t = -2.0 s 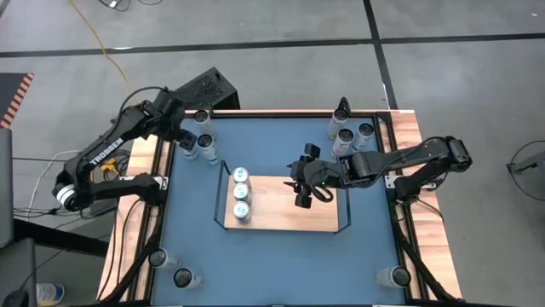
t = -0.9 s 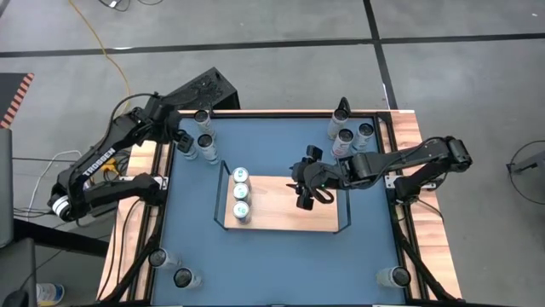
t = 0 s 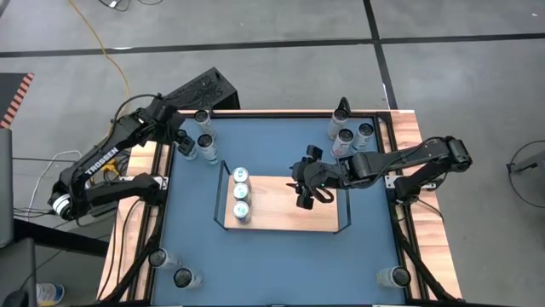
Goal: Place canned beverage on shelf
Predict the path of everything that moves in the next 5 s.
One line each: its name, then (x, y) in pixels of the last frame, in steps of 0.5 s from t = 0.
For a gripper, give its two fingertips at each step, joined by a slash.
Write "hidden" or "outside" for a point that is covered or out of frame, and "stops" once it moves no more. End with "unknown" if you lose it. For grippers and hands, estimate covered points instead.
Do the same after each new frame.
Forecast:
robot's left gripper: (175, 132)/(189, 141) (176, 130)/(189, 139) (175, 134)/(188, 144) (176, 139)/(187, 148) (179, 138)/(188, 145) (178, 136)/(191, 147) (178, 132)/(190, 144) (181, 133)/(193, 146) (181, 136)/(190, 145) (174, 134)/(183, 143) (185, 124)/(192, 135)

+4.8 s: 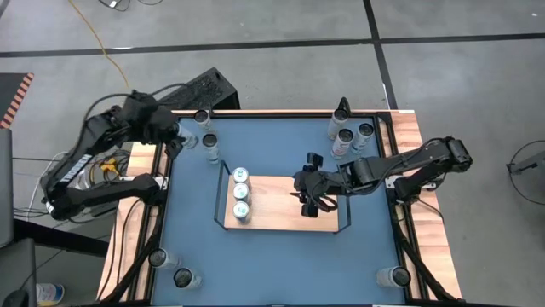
silver beverage can with dark top: (182, 136) (208, 146) (233, 155) (259, 165) (262, 168) (263, 171) (264, 174) stops
robot's left gripper: (176, 127)/(185, 137) (201, 126)/(207, 138) (242, 142)/(244, 157) (258, 152)/(260, 166) (262, 156)/(265, 170) (264, 160)/(266, 174) (265, 163)/(267, 177) stops
robot's right gripper: (290, 193)/(292, 179) (295, 183)/(297, 169) (309, 170)/(313, 156) (310, 172)/(314, 159) (311, 174)/(315, 160) (312, 174)/(315, 160) (313, 174)/(316, 161) stops

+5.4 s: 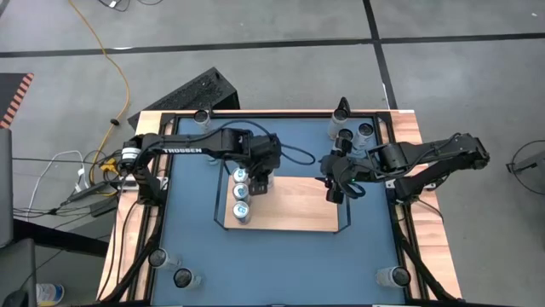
robot's left gripper: (266, 165)/(267, 179) (268, 166)/(269, 180) (269, 166)/(270, 180) (268, 165)/(268, 179) (269, 164)/(270, 178) (266, 164)/(267, 178) (263, 166)/(264, 180) (262, 165)/(263, 183) (259, 161)/(261, 180) (238, 142)/(242, 163) (203, 122)/(216, 136)

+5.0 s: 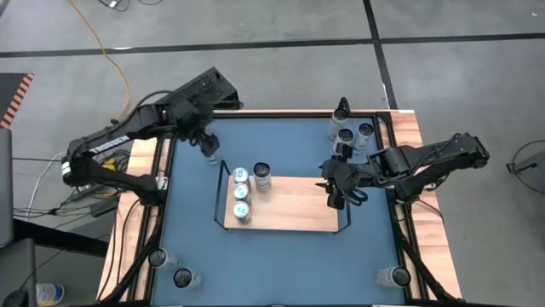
silver beverage can with dark top: (209, 149) (209, 149) (209, 149) (209, 149) (210, 145) (212, 139) (224, 137) (244, 161) (255, 184) (262, 193) (264, 193)
robot's left gripper: (203, 122)/(216, 136) (197, 128)/(212, 138) (201, 136)/(216, 144) (202, 138)/(215, 145) (203, 141)/(213, 147) (208, 127)/(216, 135) (213, 114)/(220, 125) (237, 144)/(238, 159) (258, 176)/(256, 193) (264, 180)/(262, 196) (265, 181)/(263, 196)

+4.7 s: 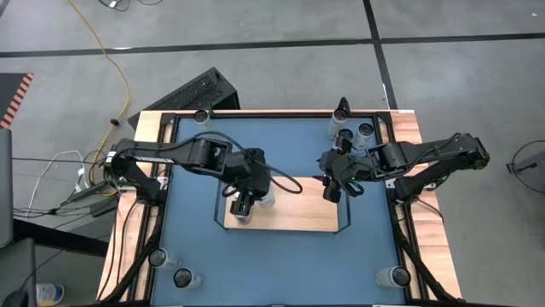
robot's left gripper: (265, 182)/(262, 198) (265, 181)/(262, 196) (265, 178)/(263, 192) (264, 178)/(263, 193) (263, 179)/(262, 195) (263, 179)/(261, 195) (263, 178)/(261, 196) (258, 173)/(256, 191) (243, 183)/(241, 204) (230, 197)/(228, 220) (222, 203)/(221, 228)
robot's right gripper: (313, 177)/(317, 163) (313, 177)/(317, 163) (314, 177)/(317, 163) (314, 177)/(317, 163) (314, 177)/(317, 163) (314, 177)/(317, 164) (314, 177)/(317, 164) (305, 183)/(308, 169) (272, 203)/(273, 190) (268, 200)/(270, 186) (262, 206)/(260, 192)

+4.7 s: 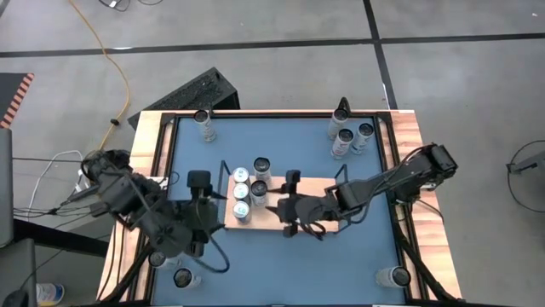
robot's right gripper: (265, 205)/(266, 190) (259, 207)/(256, 192) (258, 206)/(254, 189) (255, 200)/(252, 183) (258, 198)/(255, 181) (260, 195)/(260, 179) (261, 199)/(261, 182) (262, 198)/(262, 181) (256, 195)/(256, 177) stops

